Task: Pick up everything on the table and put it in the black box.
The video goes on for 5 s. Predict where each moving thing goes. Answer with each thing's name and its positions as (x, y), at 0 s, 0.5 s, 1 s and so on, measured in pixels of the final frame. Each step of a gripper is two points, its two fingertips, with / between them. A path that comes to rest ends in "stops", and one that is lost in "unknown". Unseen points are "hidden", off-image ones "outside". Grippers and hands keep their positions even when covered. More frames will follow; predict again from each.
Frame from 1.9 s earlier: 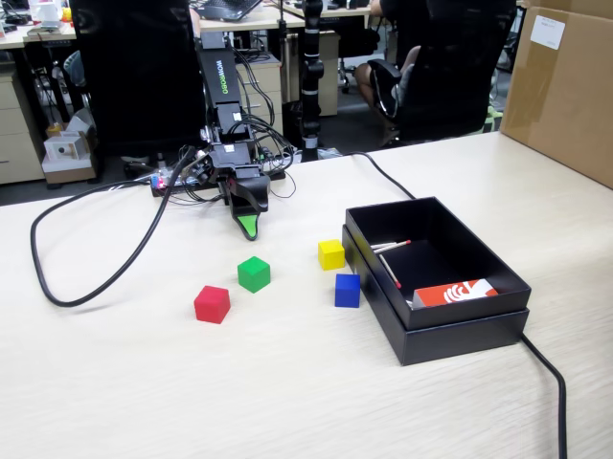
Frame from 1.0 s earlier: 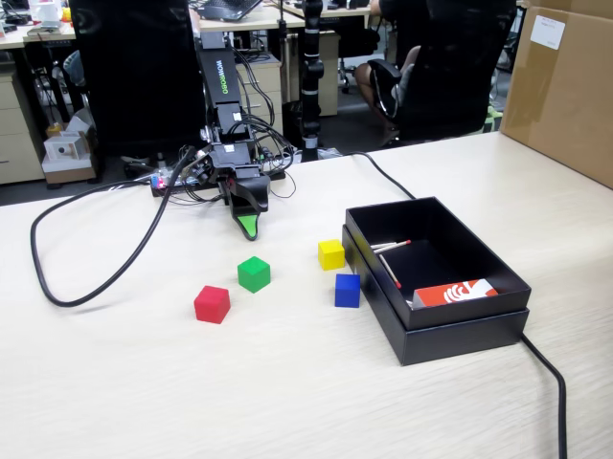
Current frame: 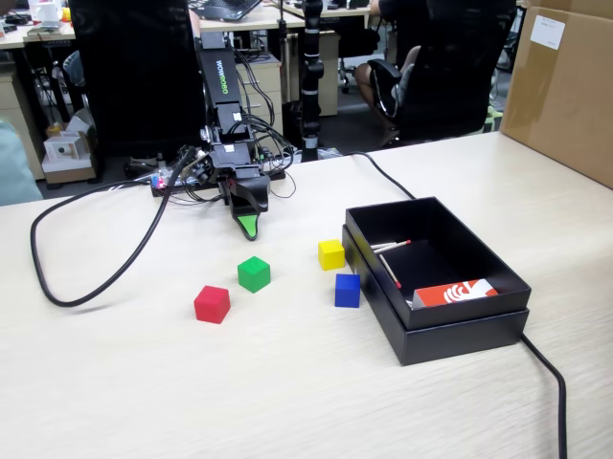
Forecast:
red cube: (212, 304) (212, 304) (212, 304) (212, 304) (249, 281) (343, 222) (408, 220) (407, 251) (404, 262) stops
robot gripper: (252, 238)/(263, 210) (252, 238)/(263, 211) (227, 242)/(227, 231) (210, 263)/(206, 271) (243, 272)/(246, 289) (332, 224)/(350, 231) (396, 224)/(421, 227) (395, 228)/(427, 229) (356, 222)/(390, 224) (268, 225)/(296, 232) (247, 247)/(272, 261)

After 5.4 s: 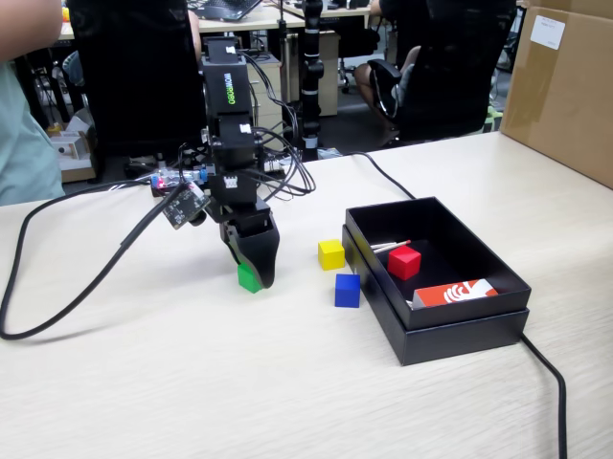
green cube: (254, 273) (255, 274) (366, 185) (367, 207) (369, 229) (370, 247) stops
yellow cube: (331, 254) (331, 254) (331, 254) (331, 254) (331, 254) (331, 254) (331, 254) (331, 254) (331, 254) (344, 202) (380, 223)
robot gripper: (243, 268)/(266, 287) (248, 273)/(262, 287) (353, 190)/(379, 193) (353, 190)/(382, 191) (353, 190)/(384, 190) (349, 194)/(380, 196) (326, 219)/(352, 233) (315, 240)/(334, 262) (323, 255)/(330, 273) (332, 208)/(344, 216) (368, 226)/(383, 236)

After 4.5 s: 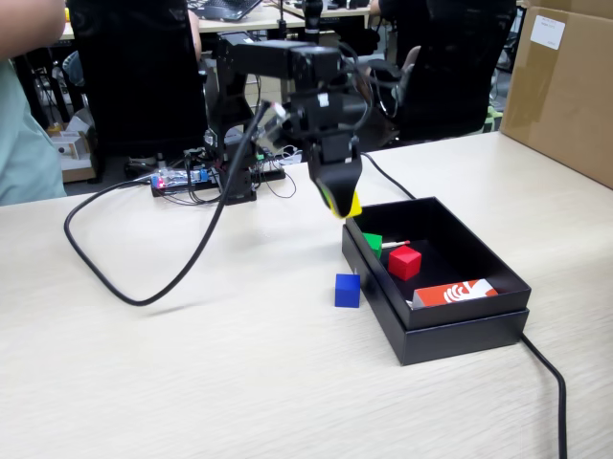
yellow cube: (344, 202) (380, 223) (402, 239) (402, 243) (402, 243) (402, 243) (402, 243) (402, 243) (402, 243) (414, 244) (414, 244)
blue cube: (347, 291) (347, 291) (347, 291) (347, 291) (347, 286) (346, 274) (349, 236) (364, 193) (373, 218) (387, 270) (387, 270)
robot gripper: (332, 208)/(344, 216) (368, 226)/(383, 236) (388, 230)/(410, 236) (358, 228)/(383, 234) (323, 248)/(338, 262) (332, 257)/(342, 273) (341, 239)/(351, 253) (352, 198)/(371, 207) (363, 212)/(382, 225) (364, 215)/(383, 219) (317, 170)/(338, 157)

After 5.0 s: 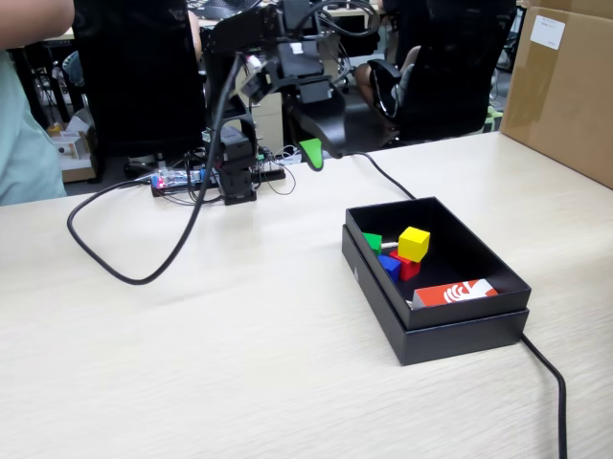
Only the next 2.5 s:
robot gripper: (317, 170)/(338, 157) (273, 204)/(285, 193) (248, 230)/(255, 214) (249, 239)/(258, 213) stops

